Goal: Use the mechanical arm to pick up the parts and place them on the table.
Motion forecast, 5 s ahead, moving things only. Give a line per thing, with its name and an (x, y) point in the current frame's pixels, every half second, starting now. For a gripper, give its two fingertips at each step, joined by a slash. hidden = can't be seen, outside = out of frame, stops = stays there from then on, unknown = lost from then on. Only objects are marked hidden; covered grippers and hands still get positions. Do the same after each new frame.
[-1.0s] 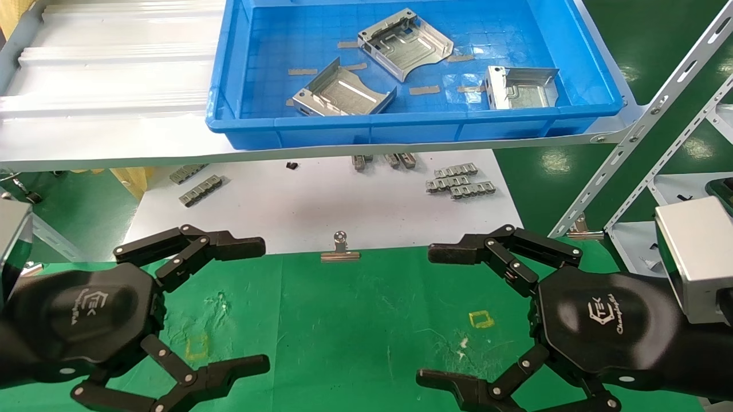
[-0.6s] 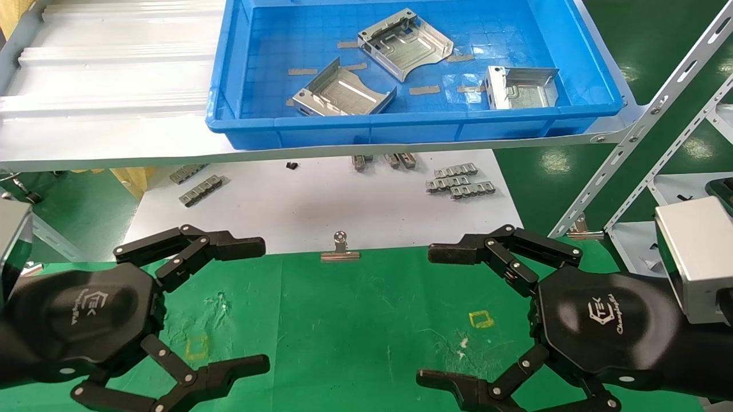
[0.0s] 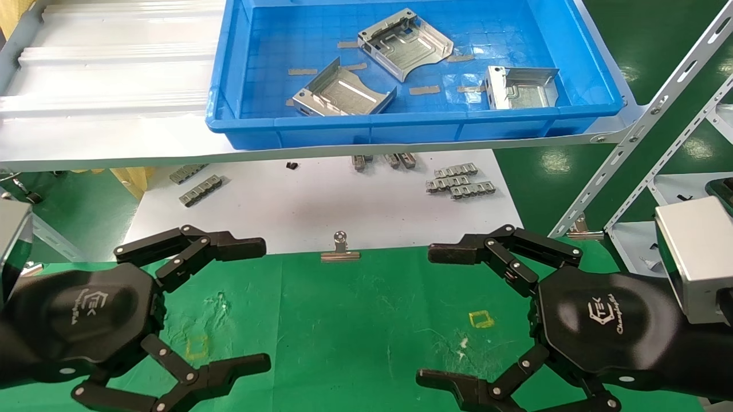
gray sheet metal bracket: (405, 44) (405, 44) (405, 44) (405, 44) (405, 44) (405, 44) (405, 44) (400, 36) (413, 71) (453, 164) (491, 286)
robot's left gripper: (266, 358)/(269, 251) (273, 348)/(275, 258) (285, 323)/(284, 276) (288, 304)/(288, 292) (288, 301)/(288, 295) (288, 301)/(288, 295) (288, 301)/(288, 295) (288, 301)/(288, 295) (288, 303)/(288, 293) (286, 319)/(285, 279) (275, 345)/(276, 260)
robot's right gripper: (432, 391)/(434, 287) (432, 391)/(434, 287) (407, 282)/(424, 204) (359, 87)/(394, 51) (351, 75)/(385, 45) (359, 74)/(387, 54) (368, 72)/(381, 64) (368, 67)/(371, 65) (367, 62)/(369, 60) (435, 188)/(435, 184) (498, 357)/(497, 354)

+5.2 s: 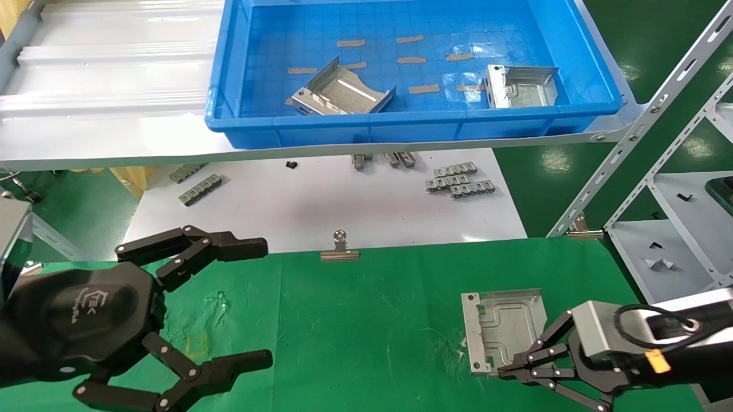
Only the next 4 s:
gray sheet metal bracket: (504, 332) (491, 323) (486, 317) stops
robot's right gripper: (503, 374)/(502, 371) (496, 368)/(495, 365) (497, 361)/(496, 358) (488, 352)/(486, 344) (473, 335)/(469, 307) (475, 348)/(469, 299) (446, 353)/(443, 293) (425, 352)/(427, 285) (422, 357)/(426, 279)

